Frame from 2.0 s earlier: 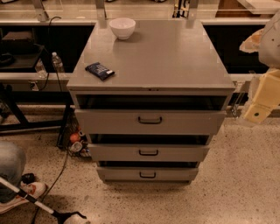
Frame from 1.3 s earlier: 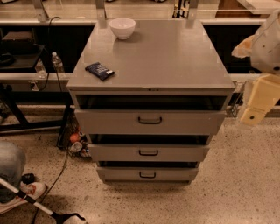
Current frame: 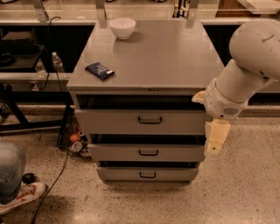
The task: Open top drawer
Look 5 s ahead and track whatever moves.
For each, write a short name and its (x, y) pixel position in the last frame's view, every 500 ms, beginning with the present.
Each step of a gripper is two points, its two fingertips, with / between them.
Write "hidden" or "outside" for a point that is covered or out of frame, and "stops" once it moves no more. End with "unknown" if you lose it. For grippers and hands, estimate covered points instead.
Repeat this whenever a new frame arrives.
gray top drawer: (150, 115) (150, 115) (150, 115) (150, 115) (150, 115) (150, 115) (150, 115) (150, 116) (150, 119) (150, 120) (150, 123)
robot gripper with yellow fingers: (193, 99)/(211, 154) (193, 102)/(209, 154) (194, 104)/(205, 154) (191, 105)/(200, 153) (185, 104)/(192, 151) (182, 103)/(189, 148) (179, 102)/(186, 145) (178, 109)/(181, 137) (181, 113)/(182, 130) (182, 116)/(183, 132) (182, 121)/(184, 137)

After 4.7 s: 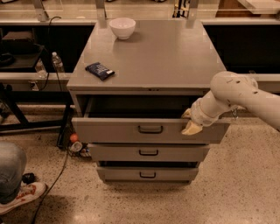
gray top drawer: (150, 121) (150, 124) (150, 125) (150, 127) stops
robot gripper with yellow fingers: (182, 117)/(183, 133) (182, 123)/(184, 139) (182, 126)/(184, 140) (184, 130)/(186, 145) (185, 131)/(186, 147) (185, 130)/(187, 149) (185, 128)/(189, 155) (187, 116)/(196, 164) (187, 117)/(198, 165) (192, 120)/(204, 169) (195, 125)/(207, 172)

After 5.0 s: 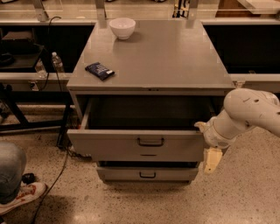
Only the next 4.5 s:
gray top drawer: (150, 128) (150, 129) (151, 134) (151, 138) (151, 137) (151, 139) (151, 142) stops
robot gripper with yellow fingers: (195, 125)/(207, 172) (195, 129)/(201, 166) (196, 138)/(200, 163) (198, 145)/(201, 162) (199, 143)/(201, 159) (201, 147)/(203, 164) (203, 152)/(204, 168) (205, 152)/(207, 175) (207, 145)/(212, 185) (209, 140)/(215, 191)

